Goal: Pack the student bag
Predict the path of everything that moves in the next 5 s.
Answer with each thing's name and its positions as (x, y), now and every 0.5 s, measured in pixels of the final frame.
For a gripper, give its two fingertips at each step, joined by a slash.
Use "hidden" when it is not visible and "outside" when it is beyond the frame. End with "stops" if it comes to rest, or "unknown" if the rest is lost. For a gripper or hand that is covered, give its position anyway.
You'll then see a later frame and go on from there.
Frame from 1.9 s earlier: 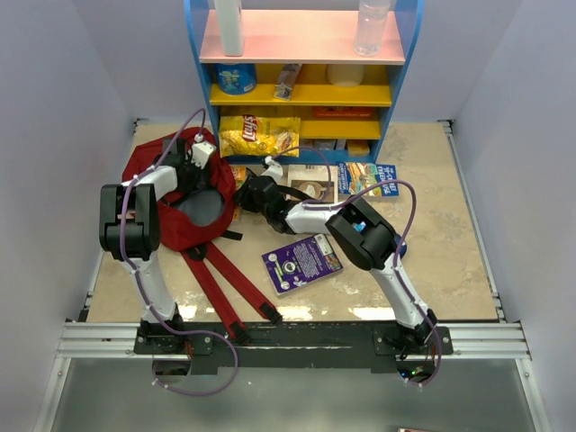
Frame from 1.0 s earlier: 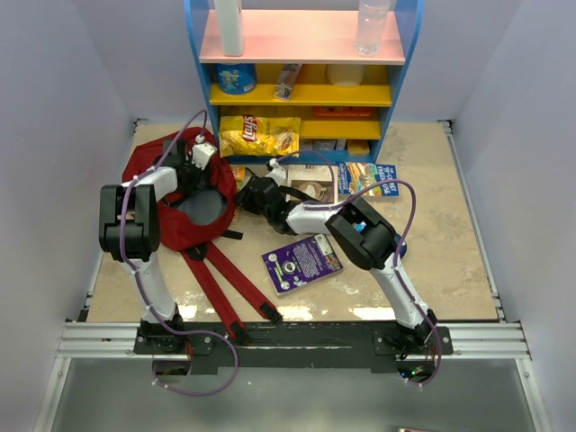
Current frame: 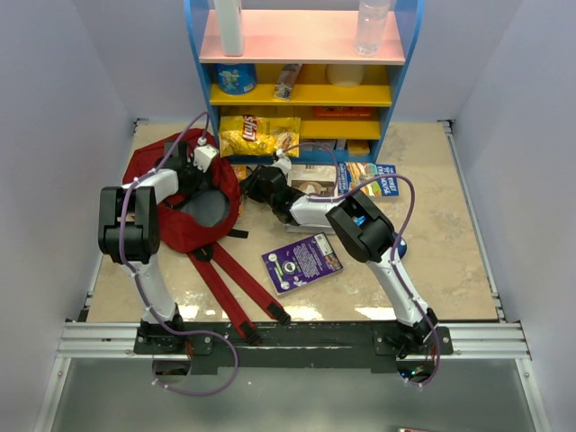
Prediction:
red backpack: (185, 196) (185, 196) (185, 196) (184, 197) (183, 197) (181, 198) (180, 198) (183, 200) (188, 204) (193, 212) (192, 212)
orange Treehouse book: (229, 192) (228, 192) (228, 192) (227, 192) (226, 192) (224, 192) (223, 192) (229, 198) (241, 211) (257, 222) (254, 222)
robot's left gripper: (193, 189)/(193, 189) (192, 189)/(192, 189) (193, 191)/(193, 191) (193, 191)/(193, 191) (192, 191)/(192, 191) (191, 191)/(191, 191) (191, 191)/(191, 191) (189, 191)/(189, 191) (199, 200)/(199, 200) (199, 205)/(199, 205) (196, 206)/(196, 206)
robot's right gripper: (240, 184)/(246, 187) (238, 186)/(244, 189) (237, 188)/(244, 191) (236, 190)/(242, 193) (233, 190)/(239, 192) (234, 192)/(235, 192) (229, 191)/(236, 194) (231, 189)/(232, 189) (252, 215)/(253, 216) (271, 220)/(271, 220) (265, 195)/(266, 195)

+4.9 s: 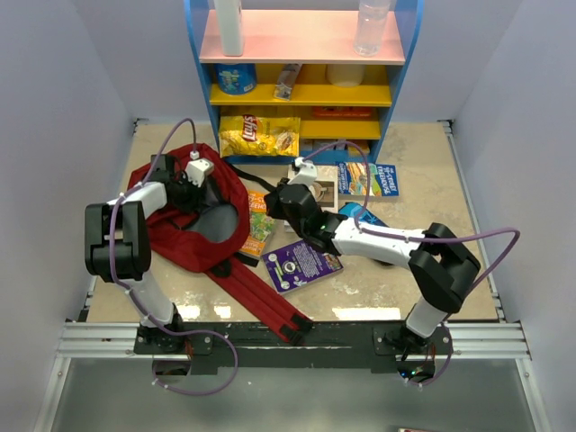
red backpack: (192, 212) (192, 212) (198, 211) (200, 209) (201, 209) (202, 209) (202, 209) (199, 209) (196, 210) (198, 206) (200, 203)
orange Treehouse book: (255, 222) (253, 222) (259, 222) (257, 220) (253, 218) (253, 217) (251, 217) (251, 216) (250, 213) stops
robot's left gripper: (197, 206)/(197, 206) (197, 206)/(197, 206) (210, 203)/(210, 203) (217, 202)/(217, 202) (218, 202)/(218, 202) (219, 202)/(219, 202) (219, 202)/(219, 202) (213, 203)/(213, 203) (204, 206)/(204, 206) (214, 198)/(214, 198) (217, 199)/(217, 199)
robot's right gripper: (266, 198)/(266, 198) (260, 226)/(277, 229) (256, 229)/(273, 233) (259, 229)/(270, 231) (253, 224)/(262, 226) (254, 228)/(262, 230) (254, 225)/(262, 228) (258, 217)/(268, 221) (258, 207)/(269, 213) (260, 206)/(267, 210) (261, 206)/(264, 208)

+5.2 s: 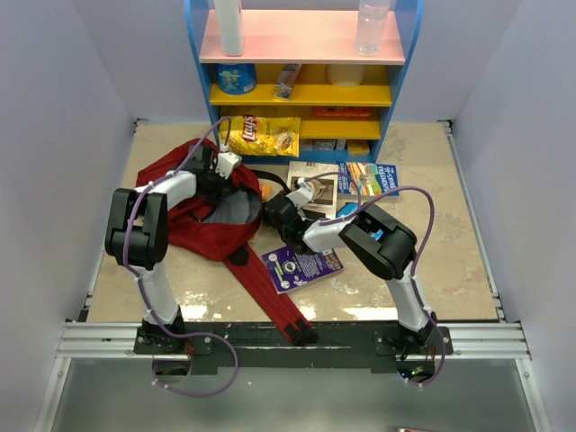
red backpack: (201, 203) (195, 208) (185, 213) (170, 219) (190, 211) (190, 211) (191, 211) (188, 214) (184, 219) (187, 218) (190, 227)
orange Treehouse book: (247, 211) (246, 211) (244, 211) (242, 211) (246, 210) (245, 210) (244, 210) (249, 203) (255, 196) (236, 207) (231, 231)
robot's left gripper: (217, 199)/(217, 199) (216, 198)/(216, 198) (189, 211)/(189, 211) (172, 209)/(172, 209) (199, 204)/(199, 204) (199, 203)/(199, 203) (200, 203)/(200, 203) (199, 203)/(199, 203) (181, 195)/(181, 195) (185, 194)/(185, 194) (193, 217)/(193, 217)
robot's right gripper: (260, 206)/(263, 207) (261, 203)/(262, 203) (260, 191)/(260, 191) (250, 193)/(264, 197) (256, 178)/(273, 182) (255, 183)/(268, 186) (252, 187)/(265, 188) (257, 184)/(259, 184) (267, 139)/(269, 140) (250, 166)/(253, 166) (241, 211)/(243, 212)

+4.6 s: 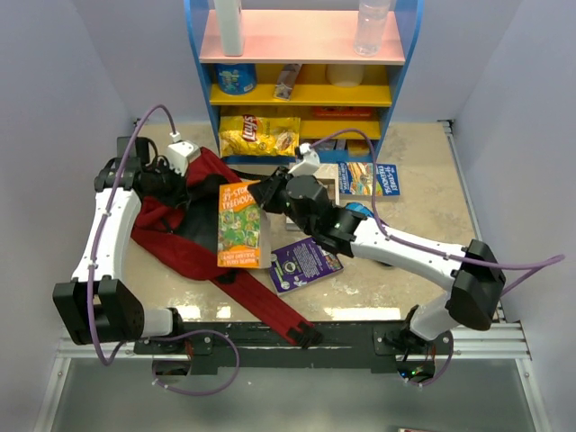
red backpack: (188, 220) (191, 229) (192, 234) stops
orange Treehouse book: (242, 225) (226, 234) (213, 236) (210, 238) (210, 239) (205, 239) (199, 236) stops
robot's left gripper: (188, 197)/(188, 197) (195, 221)/(195, 221) (198, 226)/(198, 226) (199, 231)/(199, 231) (198, 224)/(198, 224) (199, 220)/(199, 220) (197, 220)/(197, 220) (199, 224)/(199, 224) stops
robot's right gripper: (252, 186)/(254, 186) (236, 214)/(238, 215) (221, 196)/(223, 197) (230, 209)/(242, 214) (229, 236)/(229, 236) (221, 250)/(221, 250) (194, 247)/(207, 244) (281, 237)/(306, 245) (294, 267)/(315, 279) (294, 267)/(309, 281) (296, 260)/(311, 275)

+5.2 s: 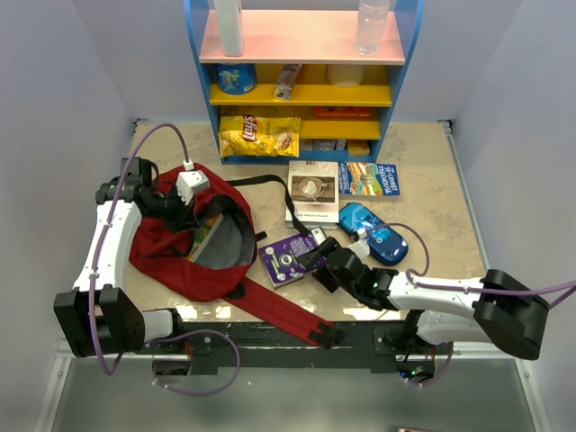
red backpack: (193, 236) (193, 236) (193, 236) (193, 236) (193, 236) (193, 236) (193, 236) (193, 240) (188, 248) stops
purple book: (296, 257) (296, 254) (295, 252) (294, 251) (300, 244) (283, 232) (233, 246) (219, 229) (209, 247) (200, 253) (193, 251)
robot's right gripper: (298, 257)/(312, 272) (301, 254)/(316, 268) (310, 260)/(314, 264) (310, 252)/(320, 262) (317, 251)/(317, 252) (304, 226)/(304, 227) (254, 235)/(254, 235) (230, 216)/(231, 216) (209, 234)/(210, 234) (212, 257)/(212, 257) (200, 246)/(209, 248)

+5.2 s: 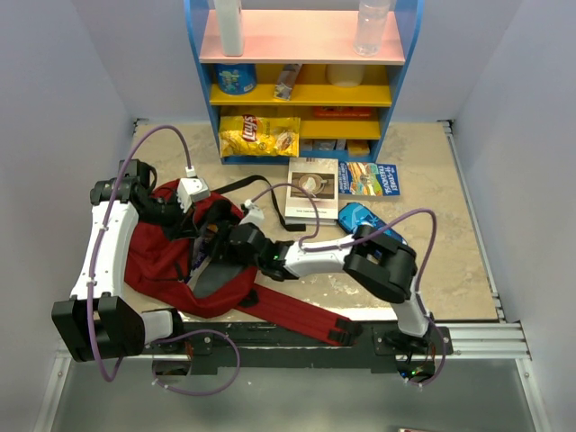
robot's right gripper: (206, 247)/(221, 250) (216, 245)/(216, 245) (247, 210)/(257, 212) (327, 188)/(334, 192) (331, 192)/(339, 196) (333, 202)/(338, 205) (327, 198)/(327, 198) (322, 202)/(329, 208) (324, 213)/(332, 219) (325, 214)/(325, 214) (325, 204)/(325, 204)

